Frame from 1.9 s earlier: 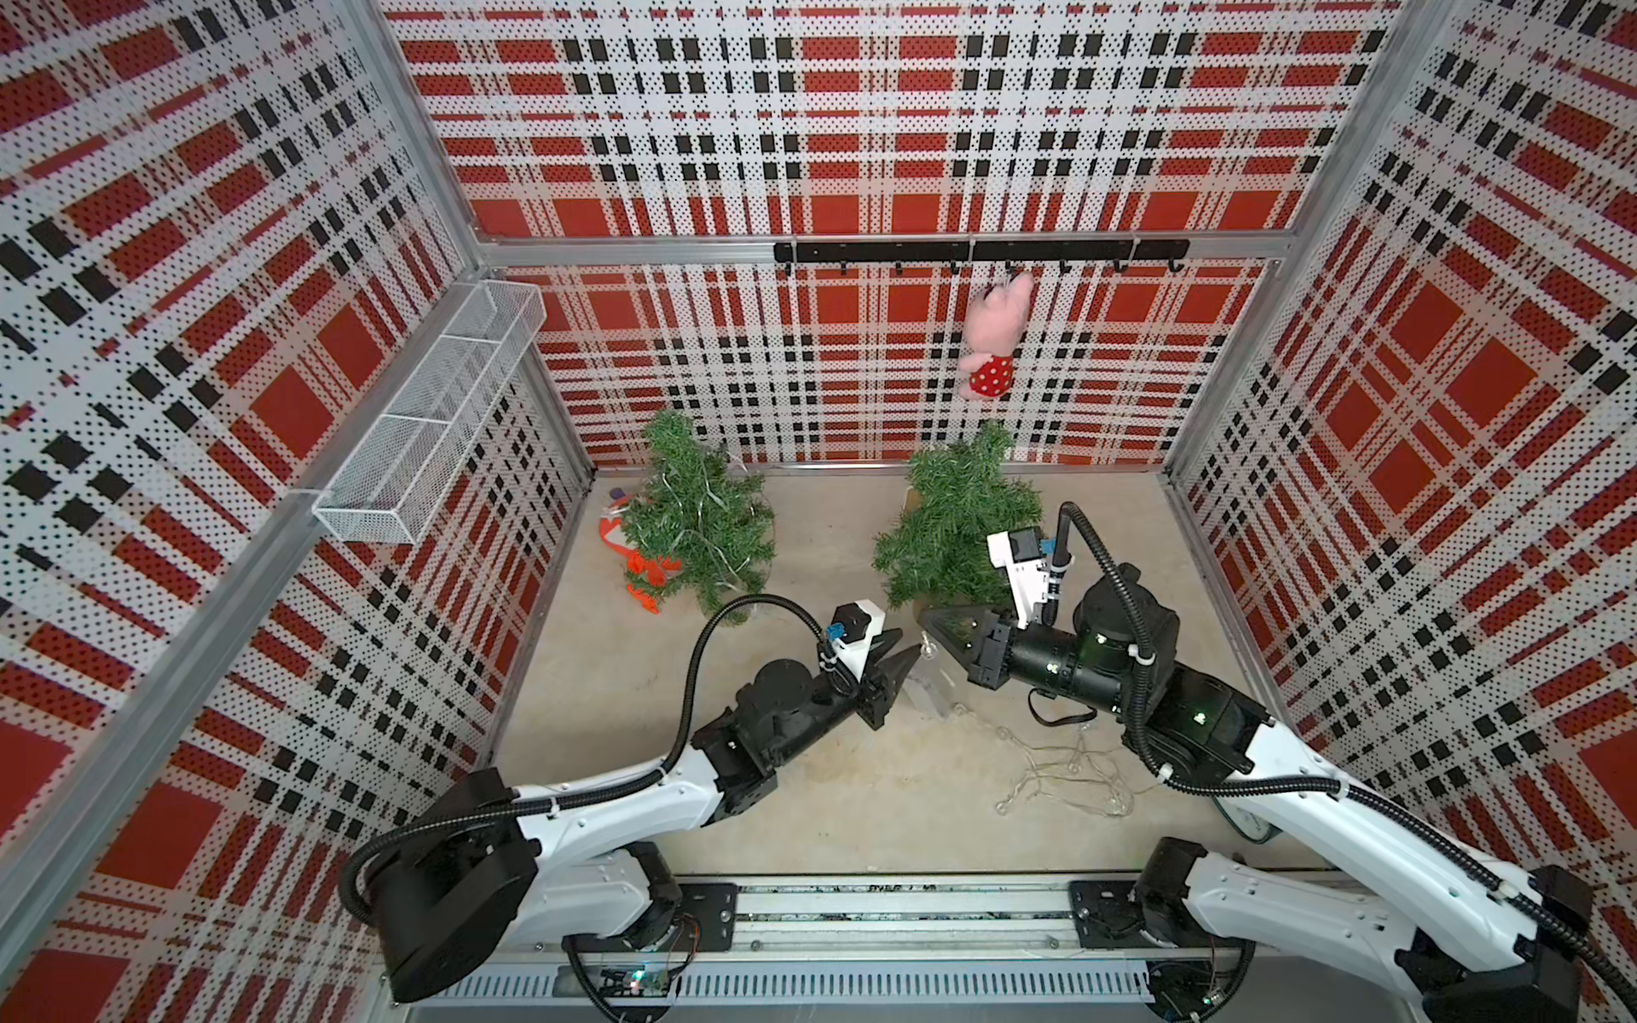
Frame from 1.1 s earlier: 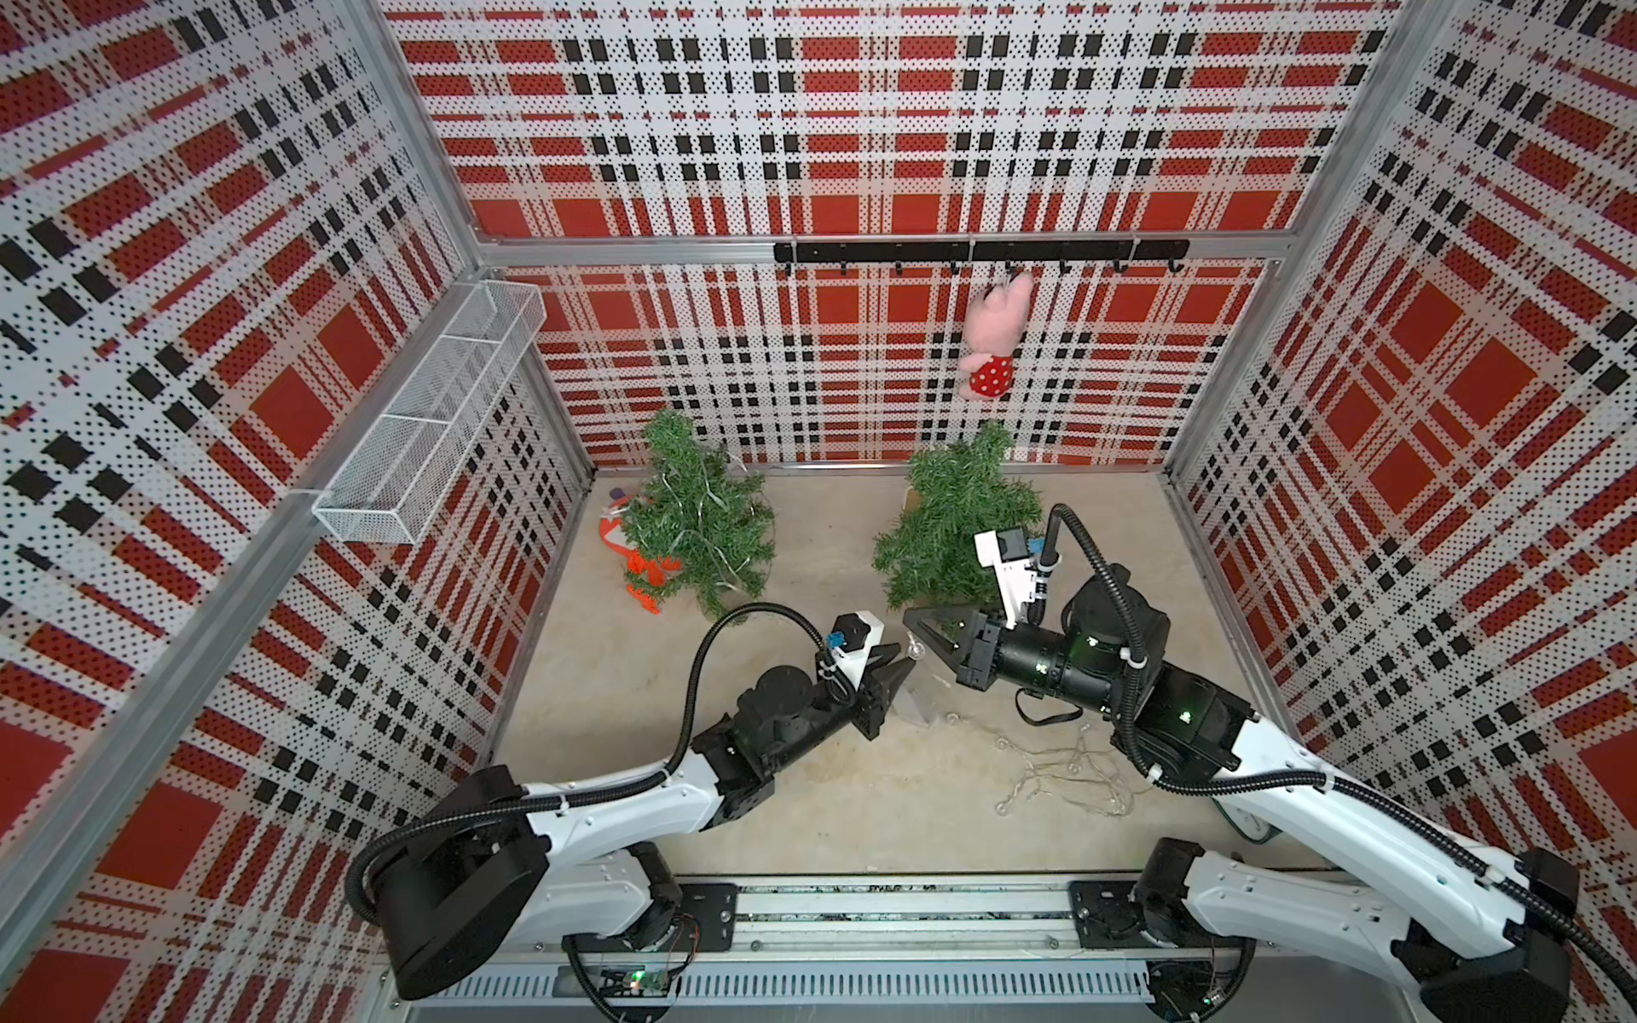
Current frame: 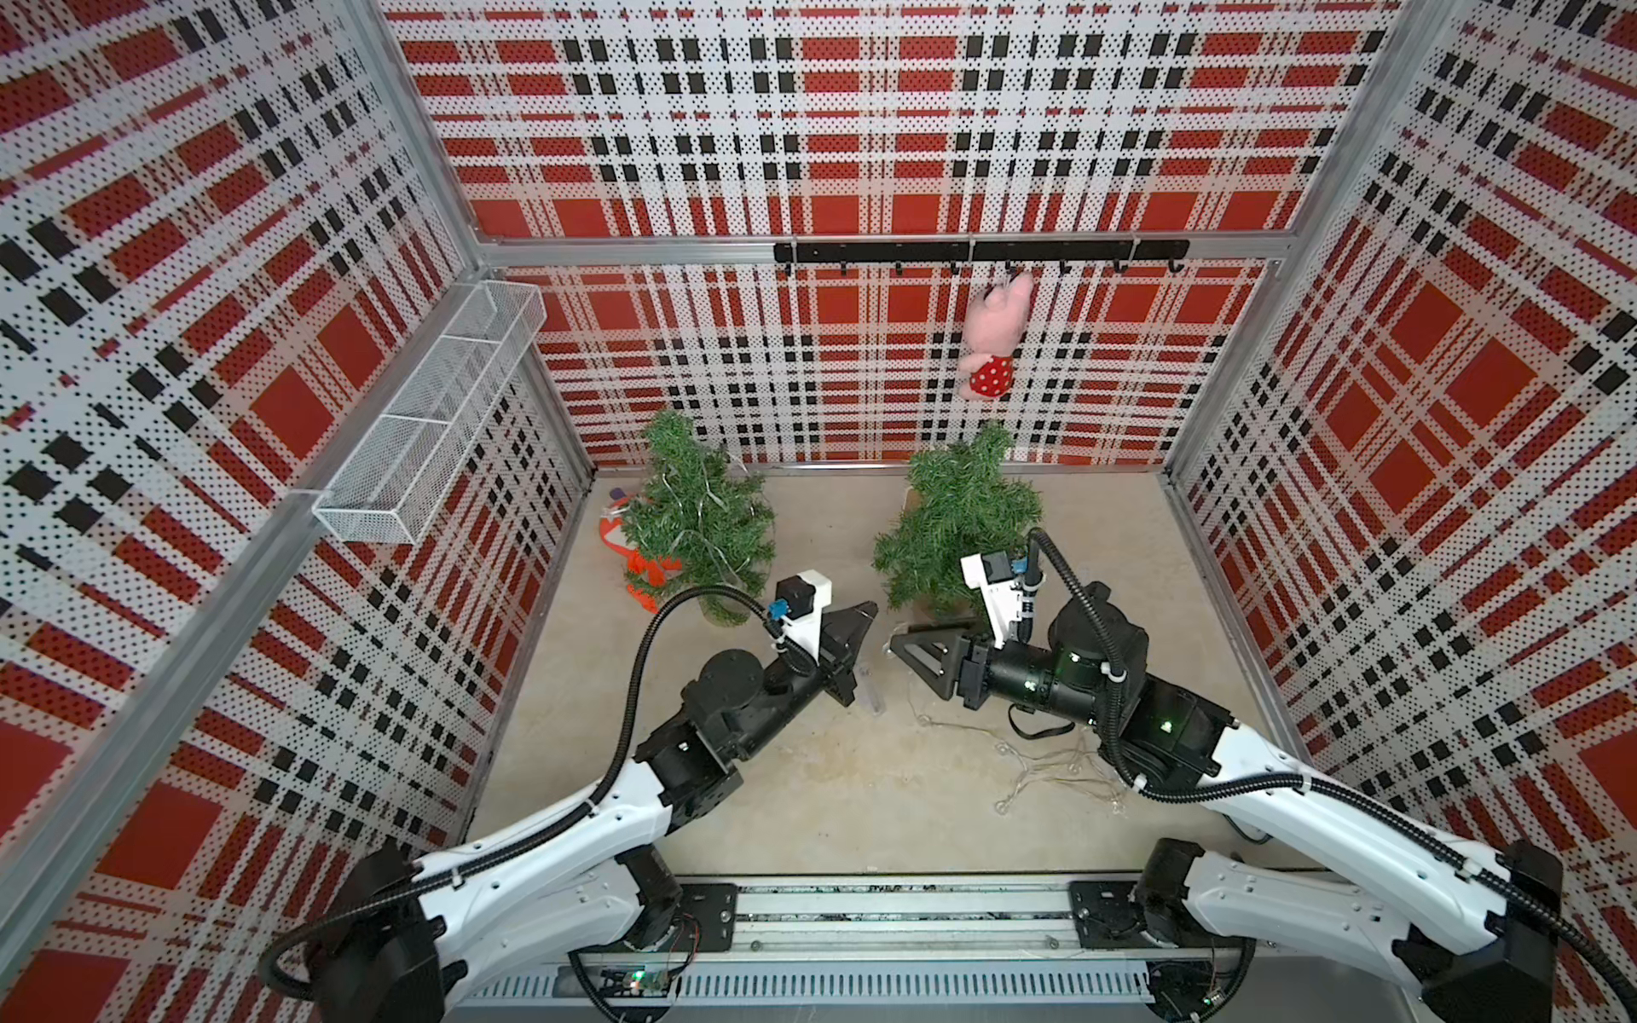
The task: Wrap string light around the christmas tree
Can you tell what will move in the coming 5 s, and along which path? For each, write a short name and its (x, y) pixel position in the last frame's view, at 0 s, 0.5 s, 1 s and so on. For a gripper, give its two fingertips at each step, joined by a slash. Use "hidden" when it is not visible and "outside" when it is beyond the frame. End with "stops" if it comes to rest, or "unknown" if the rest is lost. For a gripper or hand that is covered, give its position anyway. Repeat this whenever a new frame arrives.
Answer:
string light with clear battery box: (1013, 744) (985, 729) (976, 718) (967, 711) (962, 670) (964, 644) (976, 644) (987, 644) (994, 644) (999, 642) (992, 628)
robot's left gripper: (873, 606)/(874, 606) (818, 535)/(819, 535) (792, 505)/(793, 505) (775, 492)/(776, 493) (762, 519)/(762, 519) (815, 565)/(816, 565) (829, 551)/(830, 551) (834, 543)/(835, 543) (861, 534)/(862, 534) (872, 528)/(873, 528) (884, 533)/(884, 533)
robot's right gripper: (891, 644)/(907, 635) (921, 720)/(952, 691) (944, 725)/(980, 693) (957, 709)/(963, 702) (994, 620)/(996, 619) (1073, 525)/(1075, 524) (1118, 495)/(1121, 494) (1112, 514)/(1114, 514) (1147, 549)/(1149, 549) (1150, 553)/(1152, 553) (1112, 456)/(1114, 456)

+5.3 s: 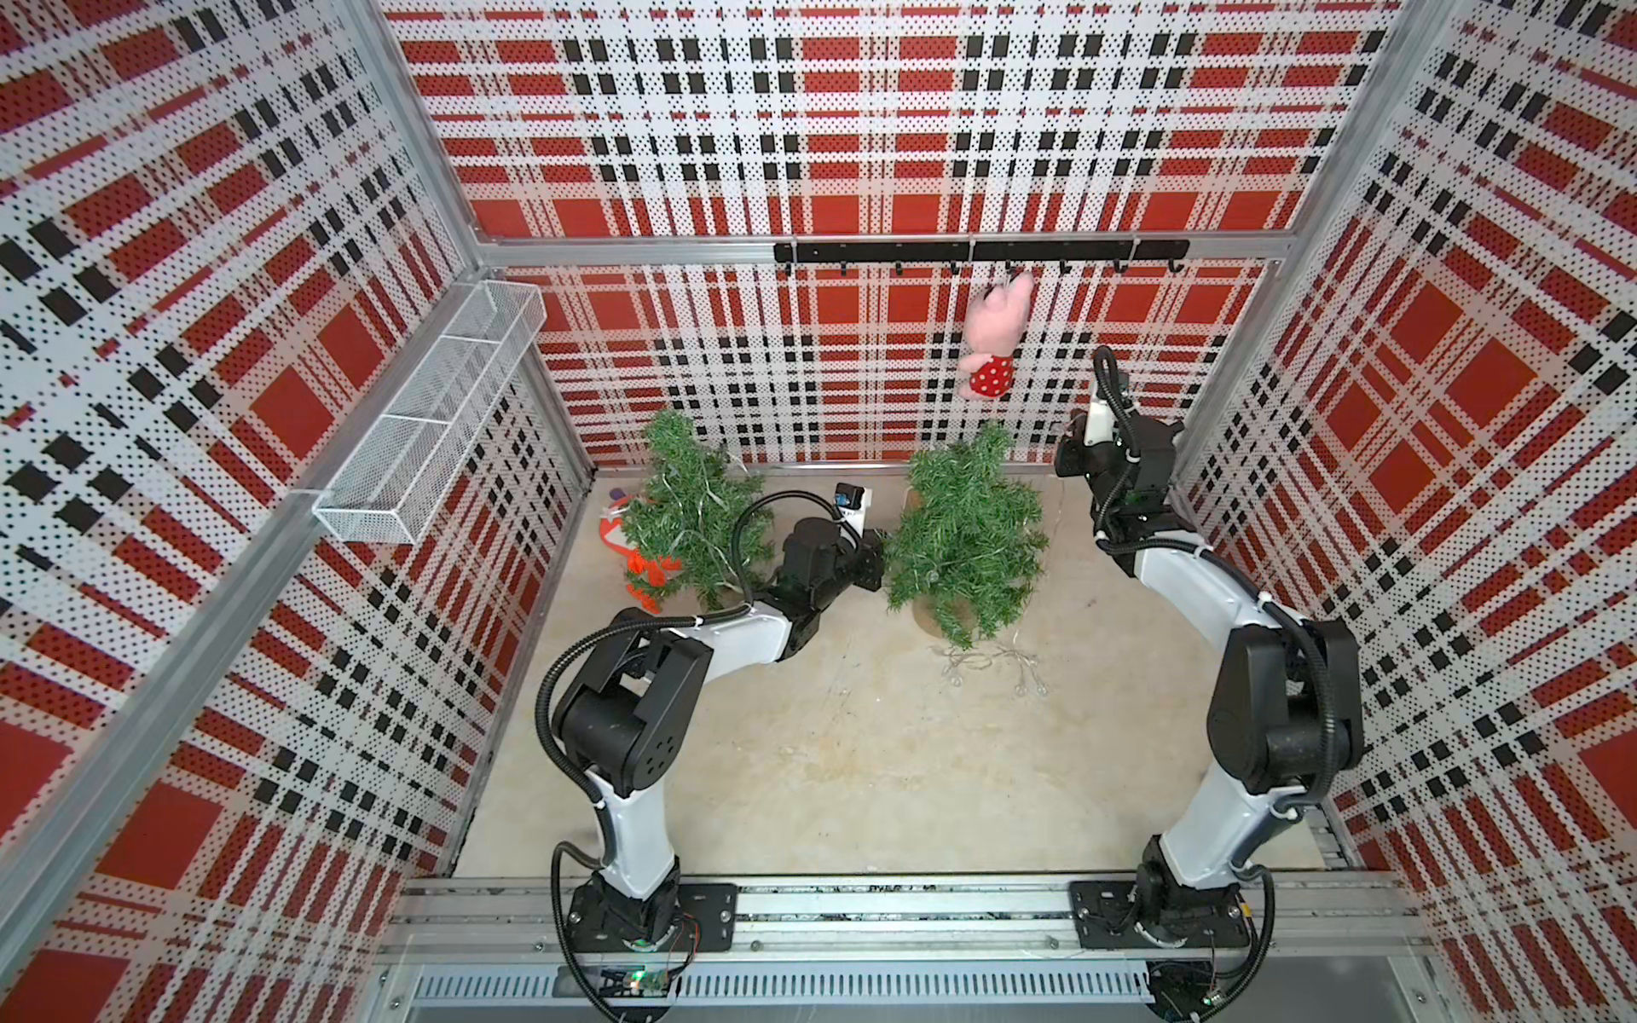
string light with clear battery box: (987, 614) (984, 607) (980, 596) (980, 593) (977, 586) stops
robot's left gripper: (885, 534)/(888, 535) (865, 528)/(896, 537) (852, 481)/(890, 491) (854, 462)/(892, 475) (889, 416)/(925, 431) (934, 434)/(965, 456) (946, 429)/(969, 446) (940, 443)/(941, 443) (932, 416)/(933, 416) stops
robot's right gripper: (1072, 413)/(1074, 413) (1024, 412)/(1025, 412) (1003, 397)/(1005, 397) (985, 391)/(986, 391) (968, 385)/(969, 384) (961, 385)/(962, 384) (947, 395)/(948, 395) (939, 427)/(951, 418) (979, 440)/(1003, 430) (998, 464)/(1030, 455) (1022, 463)/(1060, 455)

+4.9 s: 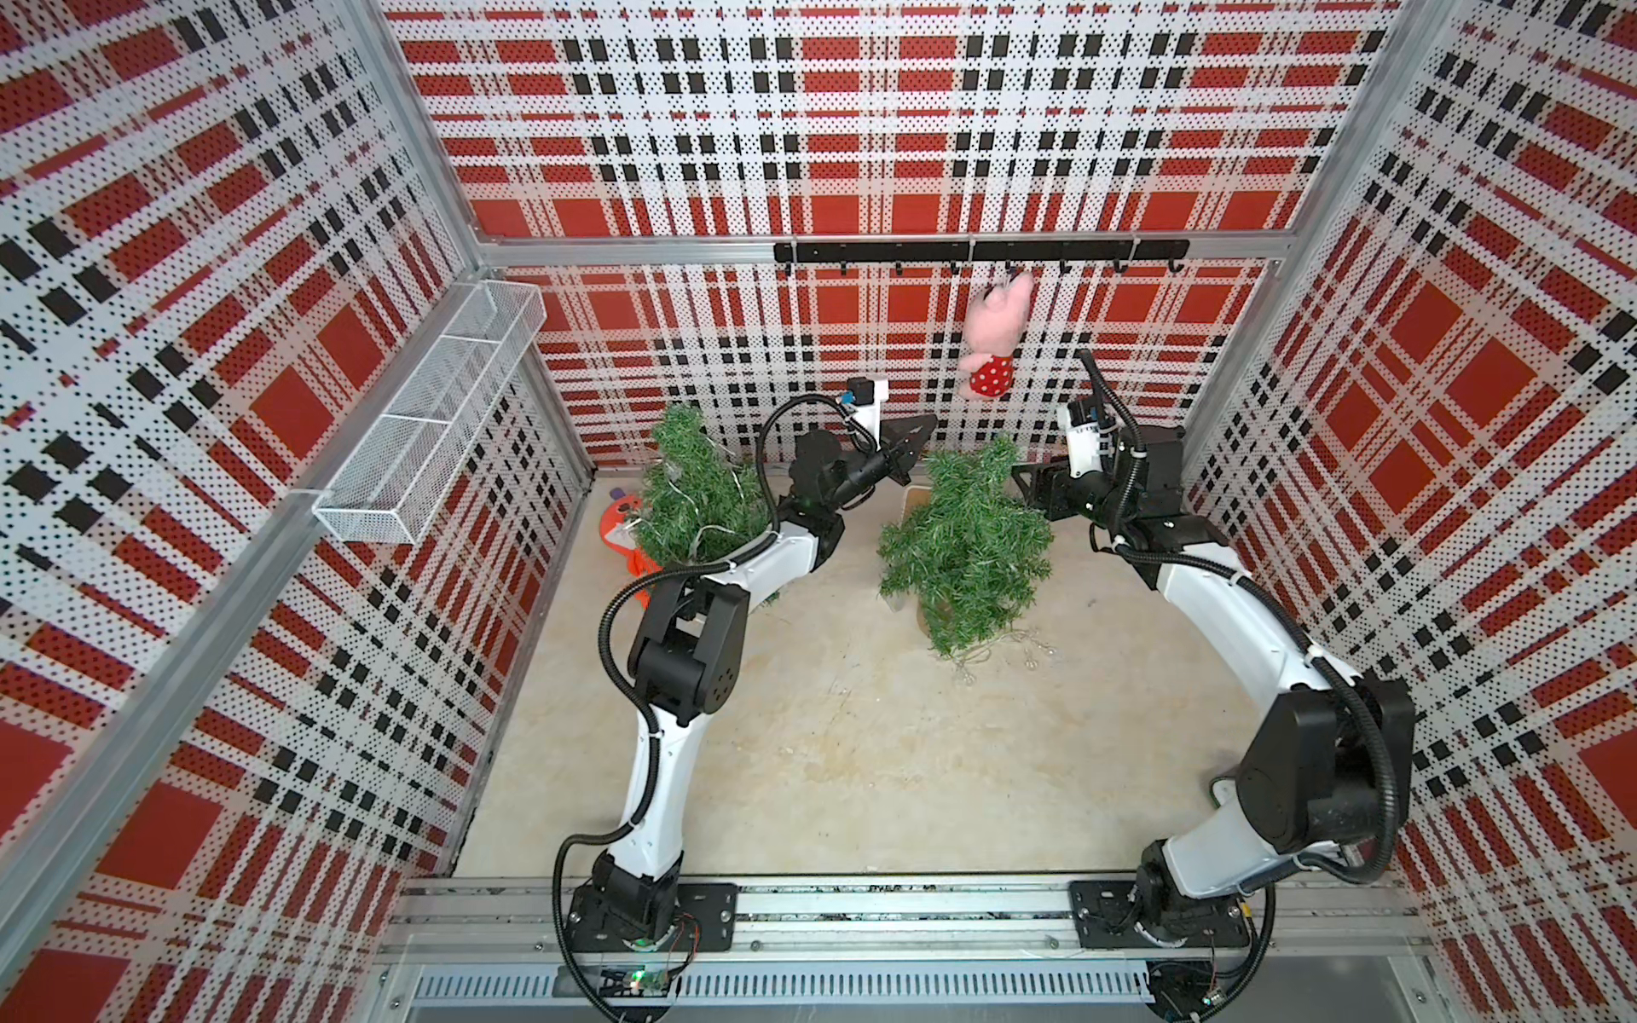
string light with clear battery box: (975, 578) (975, 581) (975, 586) (975, 586) (988, 558) (992, 511) (958, 478) (911, 465) (896, 472) (897, 479) (896, 497)
robot's left gripper: (937, 418)/(938, 419) (936, 432)/(937, 432) (946, 438)/(946, 438) (949, 439)/(950, 439) (939, 430)/(939, 430) (915, 444)/(915, 444) (900, 463)/(901, 463) (862, 470)/(891, 475) (837, 407)/(869, 413) (842, 395)/(864, 398) (857, 407)/(858, 407)
robot's right gripper: (1014, 470)/(1052, 462) (1072, 515)/(1109, 523) (1007, 635)/(1038, 656) (1005, 626)/(1017, 645) (1067, 578)/(1068, 580) (1086, 328)/(1088, 329) (934, 329)/(936, 330) (879, 327)/(880, 326) (865, 340)/(866, 339) (861, 357)/(862, 356) (856, 382)/(862, 377)

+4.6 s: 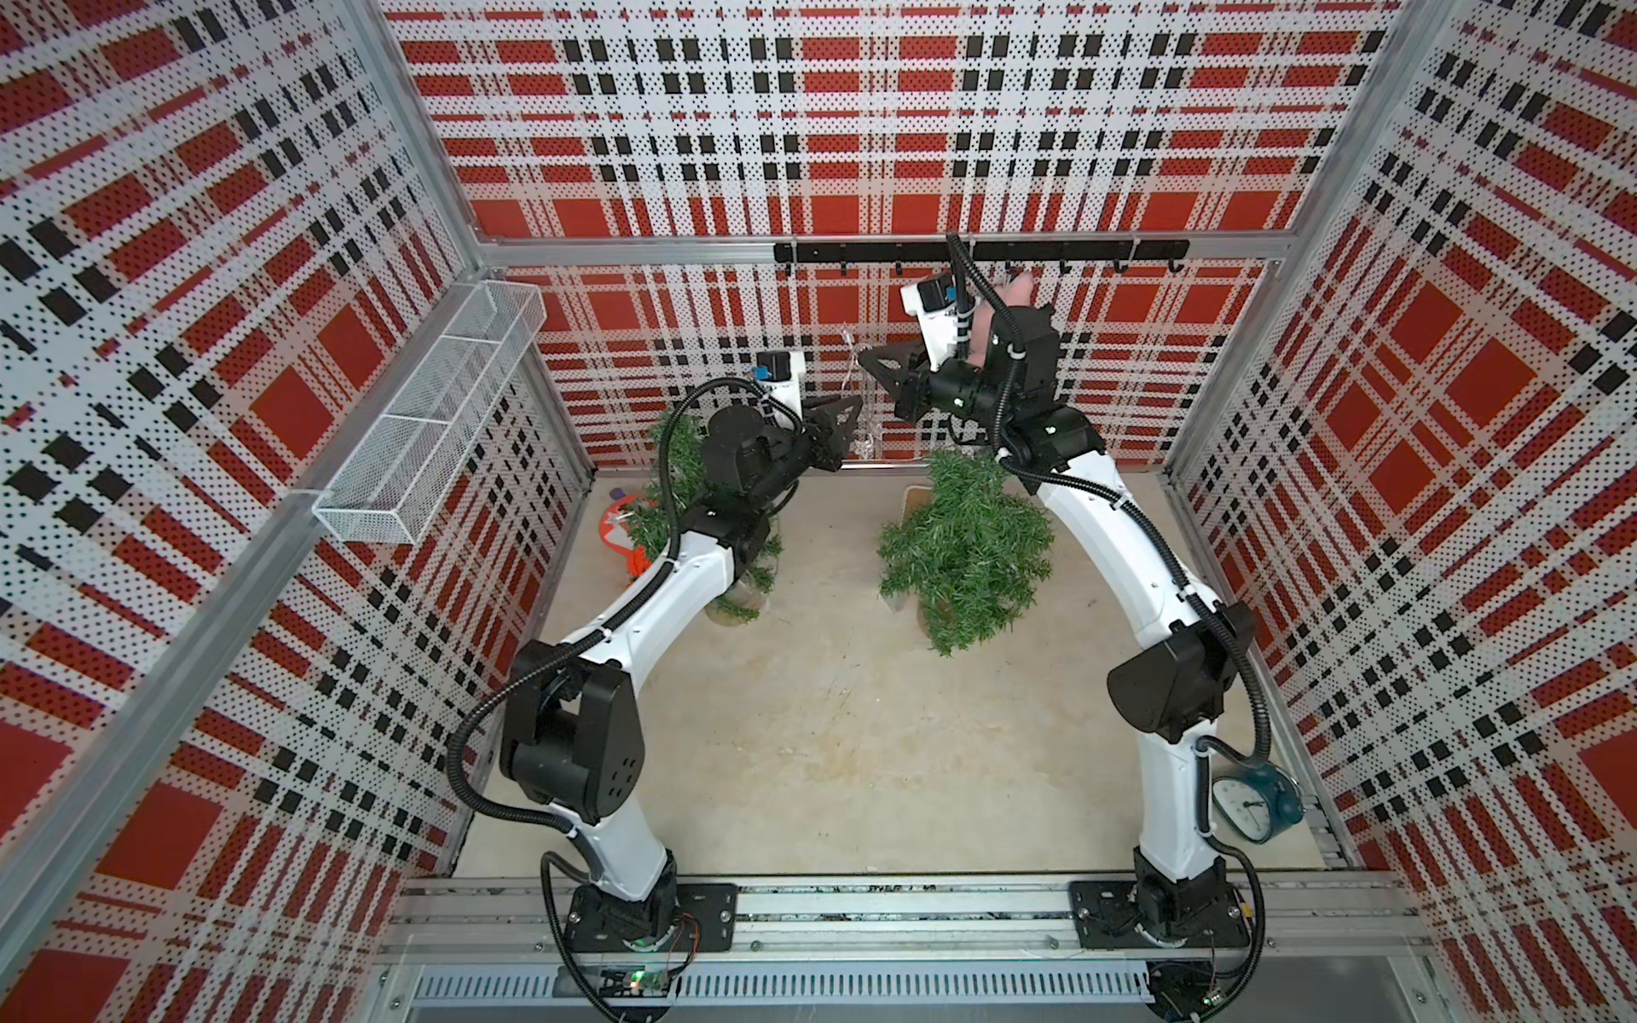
string light with clear battery box: (898, 481) (895, 502) (914, 538) (928, 572) (931, 587) stops
robot's left gripper: (843, 398)/(861, 400) (843, 413)/(843, 413) (842, 439)/(843, 439) (908, 629)/(917, 639) (863, 597)/(895, 614) (880, 631)/(911, 645) (906, 641)/(911, 644) (906, 650)/(909, 651) (889, 575)/(890, 576) (884, 636)/(908, 644) (914, 642)/(916, 642)
robot's right gripper: (861, 356)/(862, 355) (850, 400)/(869, 385) (880, 444)/(912, 417) (927, 525)/(952, 509) (964, 632)/(975, 631) (981, 652)/(994, 654) stops

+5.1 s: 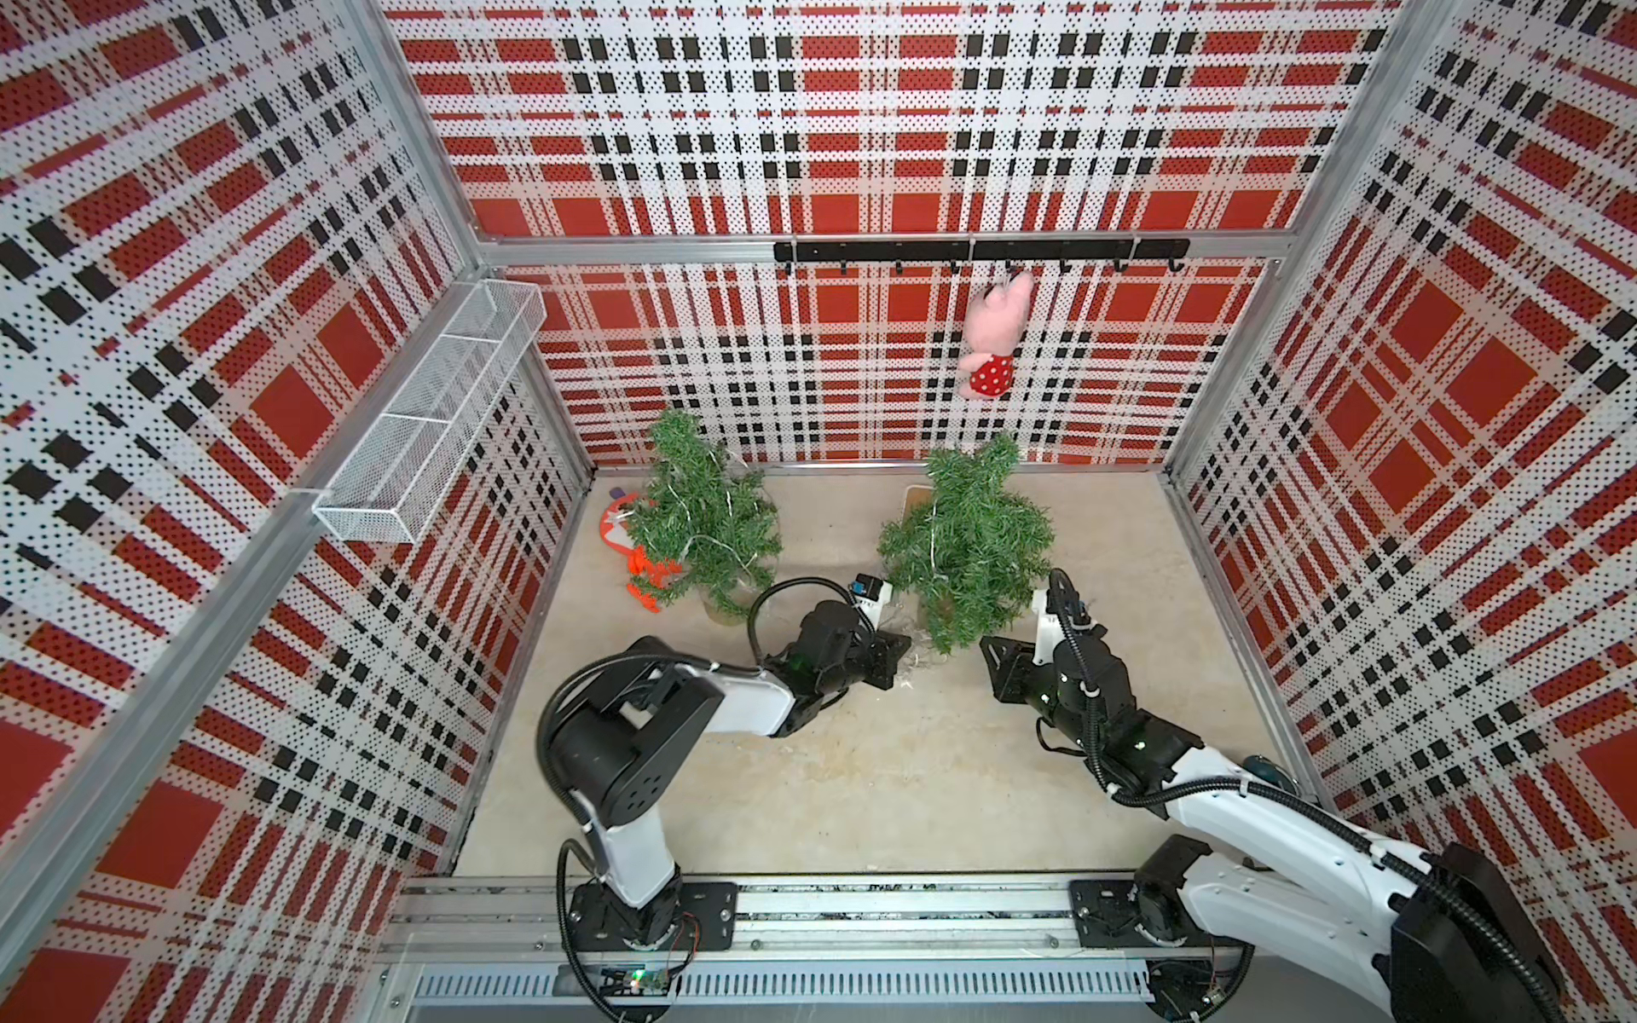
string light with clear battery box: (929, 593) (900, 586) (915, 590) (925, 600) (924, 601) (925, 601) (926, 608) (921, 606) (933, 587) (956, 599) (990, 578)
robot's left gripper: (908, 642)/(909, 643) (876, 554)/(877, 554) (897, 576)/(898, 576) (909, 609)/(911, 609) (901, 608)/(903, 608) (886, 605)/(887, 605) (907, 621)/(908, 622) (903, 608)/(904, 609) (898, 582)/(900, 582) (933, 619)/(935, 620) (931, 591)/(948, 601)
robot's right gripper: (984, 641)/(995, 642) (946, 638)/(967, 637) (918, 630)/(938, 631) (934, 610)/(961, 605) (941, 620)/(943, 618) (953, 638)/(968, 628) (930, 651)/(957, 621) (922, 633)/(927, 628) (964, 622)/(966, 620) (957, 627)/(959, 625) (1060, 565)/(1062, 564)

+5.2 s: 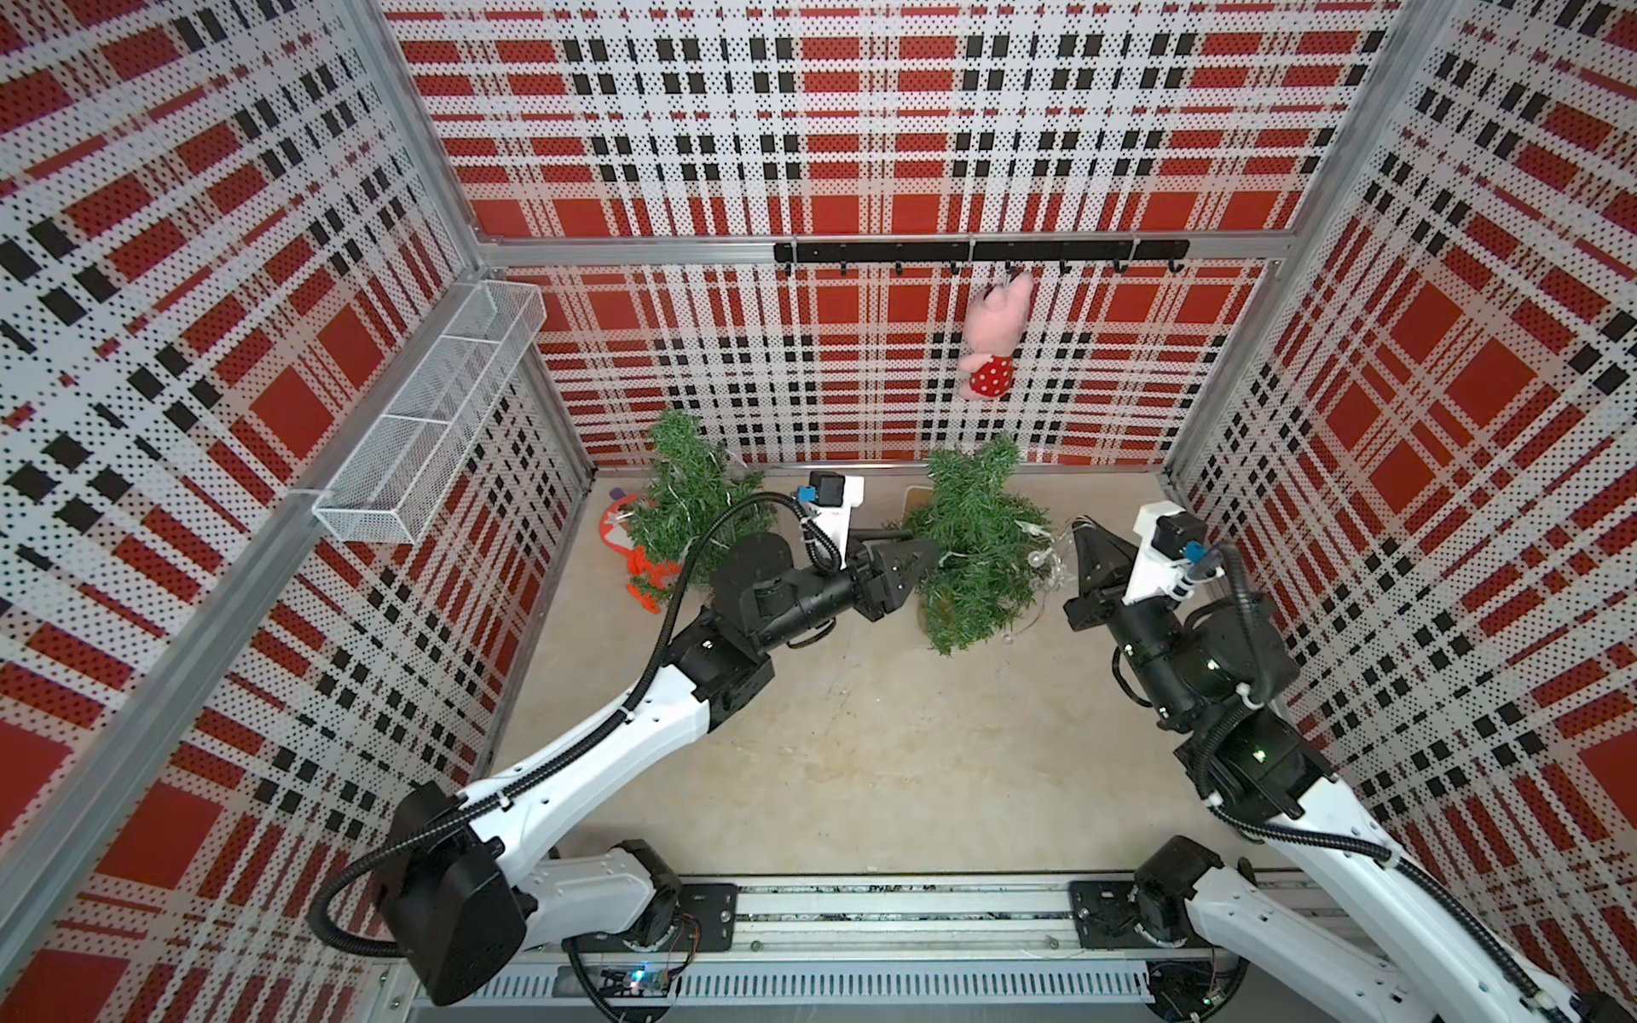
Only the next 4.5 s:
string light with clear battery box: (1005, 563) (1005, 531) (992, 517) stops
robot's left gripper: (912, 537)/(936, 549) (911, 509)/(943, 522) (896, 509)/(927, 520) (880, 507)/(909, 517) (873, 508)/(902, 517) (867, 524)/(901, 536) (797, 622)/(845, 635) (634, 657)/(683, 634) (570, 652)/(617, 621) (611, 646)/(661, 627)
robot's right gripper: (1074, 523)/(1077, 523) (1096, 451)/(1102, 451) (1013, 438)/(1034, 436) (997, 463)/(1033, 460) (1015, 488)/(1057, 487) (1077, 497)/(1121, 503) (1110, 581)/(1158, 595) (1147, 606)/(1202, 626) (1099, 606)/(1159, 618) (1076, 612)/(1142, 617)

